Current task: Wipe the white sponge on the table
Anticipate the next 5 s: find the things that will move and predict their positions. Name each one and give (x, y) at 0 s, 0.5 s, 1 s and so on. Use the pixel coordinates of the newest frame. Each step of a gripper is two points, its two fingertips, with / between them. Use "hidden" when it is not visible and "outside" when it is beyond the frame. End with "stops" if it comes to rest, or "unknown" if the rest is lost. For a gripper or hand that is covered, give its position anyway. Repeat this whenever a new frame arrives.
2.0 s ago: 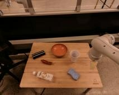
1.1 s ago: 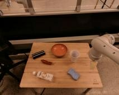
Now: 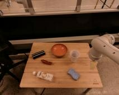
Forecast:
robot's right gripper: (91, 70)/(87, 56) (87, 72)/(83, 59) (85, 73)/(80, 60) (81, 76)/(76, 64) (79, 78)/(74, 66) (77, 79)/(73, 67) (76, 80)/(72, 68) (76, 79)/(71, 68) (75, 79)/(70, 67) (72, 75)/(70, 70) (71, 74)/(69, 70)

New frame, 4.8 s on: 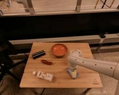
robot's right gripper: (71, 75)/(69, 70) (69, 73)/(68, 70) (69, 73)/(68, 70) (68, 71)/(68, 71) (69, 72)/(67, 69) (69, 73)/(67, 68) (69, 73)/(67, 68) (70, 74)/(66, 68) (69, 72)/(68, 70) stops

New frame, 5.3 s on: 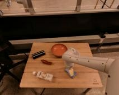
robot's right gripper: (69, 73)/(67, 69) (68, 72)/(67, 70) (68, 72)/(67, 70) (68, 71)/(67, 69) (70, 74)/(66, 67) (71, 75)/(66, 67) (69, 73)/(67, 69) (68, 72)/(67, 70) (69, 73)/(66, 69) (68, 71)/(67, 70) (69, 72)/(66, 69)

